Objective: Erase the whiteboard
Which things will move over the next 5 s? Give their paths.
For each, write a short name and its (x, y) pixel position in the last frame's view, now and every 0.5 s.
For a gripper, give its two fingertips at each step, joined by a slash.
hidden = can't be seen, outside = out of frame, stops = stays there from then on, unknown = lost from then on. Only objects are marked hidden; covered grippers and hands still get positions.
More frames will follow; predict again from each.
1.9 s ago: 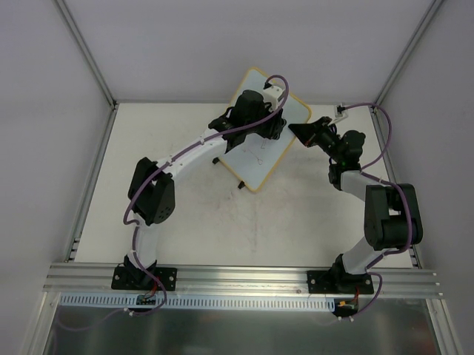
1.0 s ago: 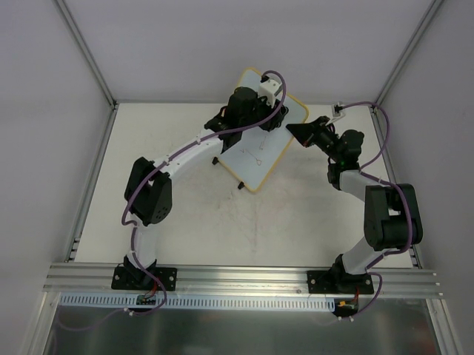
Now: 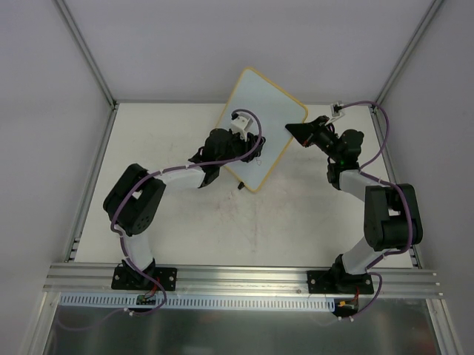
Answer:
small black eraser: (257, 149) (250, 166) (251, 167) (253, 166) (258, 151) (269, 120) (271, 114) (264, 136) (256, 157) (258, 152) (260, 107)
robot's left gripper: (258, 146)/(262, 149) (252, 165)/(256, 168) (253, 165)/(258, 167) (255, 162)/(259, 165) (258, 151)/(262, 153) (270, 116)/(274, 119) (273, 106)/(277, 109) (267, 131)/(272, 134) (257, 154)/(261, 156) (258, 149)/(263, 151) (261, 105)/(266, 107)

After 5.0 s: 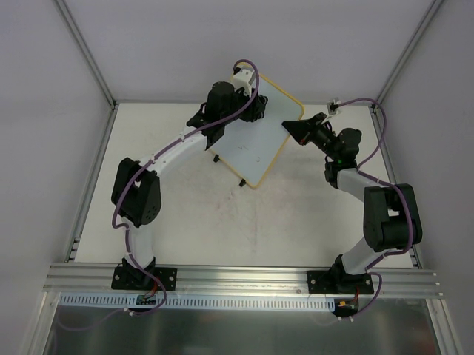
small black eraser: (260, 107) (261, 111) (259, 137) (255, 156) (250, 159) (226, 163) (224, 155) (232, 149) (245, 149) (251, 149) (237, 144)
robot's left gripper: (261, 105)/(266, 107) (264, 104)/(269, 106) (261, 140)/(266, 142) (256, 152)/(260, 155) (248, 154)/(253, 155) (227, 162)/(232, 162) (224, 154)/(228, 153) (233, 146)/(238, 146) (247, 147)/(251, 148) (254, 148)/(258, 149) (237, 142)/(241, 141)

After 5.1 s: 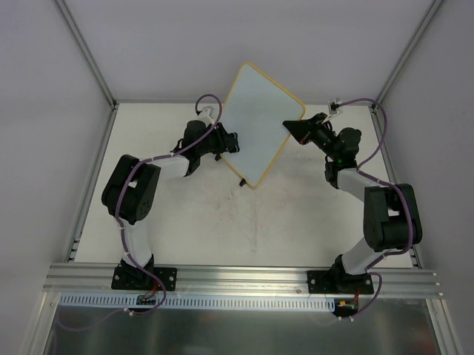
small black eraser: (234, 143) (239, 145) (259, 158) (251, 177) (196, 198) (192, 207) stops
robot's left gripper: (234, 141)/(238, 141) (238, 142)/(242, 142) (262, 155)/(267, 156) (254, 165)/(259, 166) (195, 205)/(200, 204) (190, 204)/(199, 201) (183, 205)/(204, 198) stops
robot's right gripper: (284, 122)/(284, 122) (285, 121)/(285, 121) (285, 121)/(285, 121) (279, 123)/(280, 123) (279, 123)/(280, 123) (280, 122)/(280, 122) (281, 123)/(281, 123) (282, 123)/(282, 123) (278, 130)/(280, 130) (274, 139)/(277, 138) (271, 142)/(281, 141)

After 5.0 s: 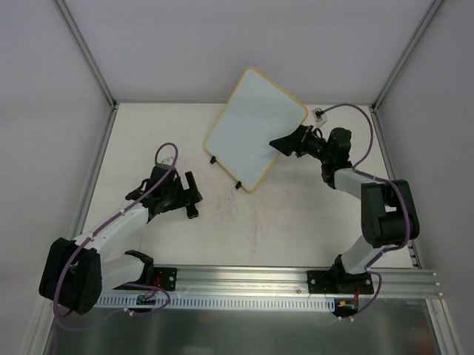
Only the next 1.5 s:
robot's left gripper: (181, 204)/(202, 197) (178, 194)/(199, 188) (169, 197)/(192, 191) (166, 198)/(189, 193)
robot's right gripper: (271, 142)/(280, 141) (283, 166)/(295, 166) (297, 187)/(316, 189) (299, 193)/(319, 196)

